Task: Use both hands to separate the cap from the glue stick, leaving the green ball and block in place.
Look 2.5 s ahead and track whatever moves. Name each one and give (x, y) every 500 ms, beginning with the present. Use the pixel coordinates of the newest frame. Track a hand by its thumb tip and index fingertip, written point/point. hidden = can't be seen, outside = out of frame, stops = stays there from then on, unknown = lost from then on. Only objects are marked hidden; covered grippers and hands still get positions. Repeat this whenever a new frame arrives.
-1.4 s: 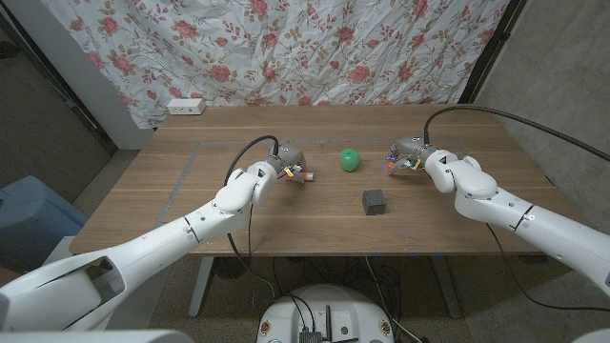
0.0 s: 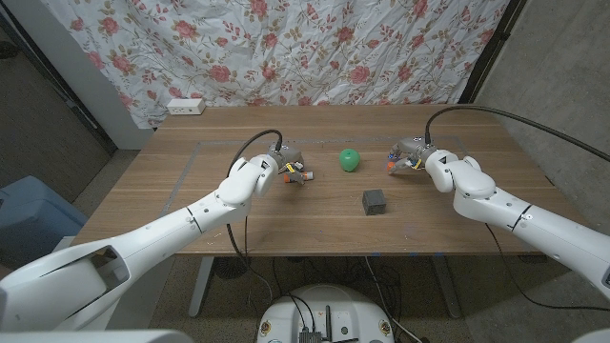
left robot hand: (303, 184)/(300, 171) (301, 180)/(299, 164) (299, 176)/(298, 157) (297, 167)/(295, 151) (294, 157)/(293, 146) (293, 150)/(291, 142)
right robot hand: (388, 172)/(389, 160) (385, 170)/(388, 155) (383, 168)/(387, 151) (382, 159)/(388, 144) (382, 149)/(389, 138) (382, 140)/(390, 132)

